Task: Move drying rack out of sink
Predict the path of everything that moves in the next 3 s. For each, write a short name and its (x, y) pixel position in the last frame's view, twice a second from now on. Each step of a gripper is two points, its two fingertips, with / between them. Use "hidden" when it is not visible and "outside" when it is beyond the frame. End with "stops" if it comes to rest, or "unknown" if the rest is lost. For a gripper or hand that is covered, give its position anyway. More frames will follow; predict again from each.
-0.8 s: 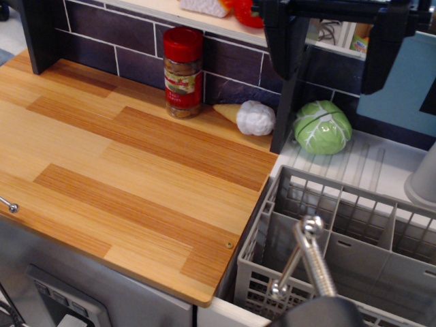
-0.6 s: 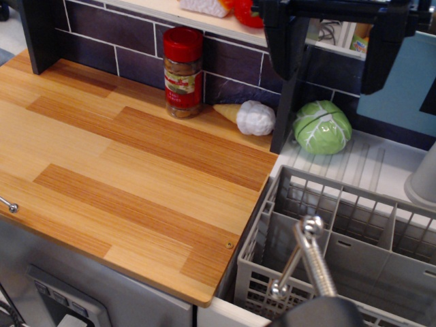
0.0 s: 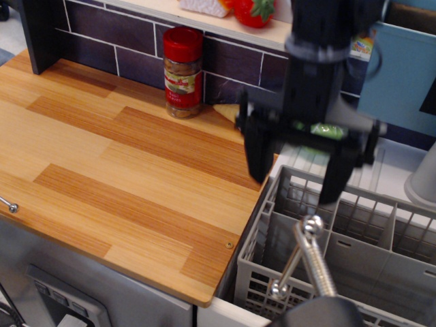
gray plastic drying rack: (356, 264) (356, 264) (356, 264) (356, 264) (358, 258) (369, 221) (336, 182)
black robot gripper: (259, 181)/(327, 203) (272, 240)/(338, 260) (280, 276)/(343, 293) (295, 290)/(333, 300) (310, 281)/(324, 285) (313, 223)/(330, 228) (260, 168)/(279, 173)

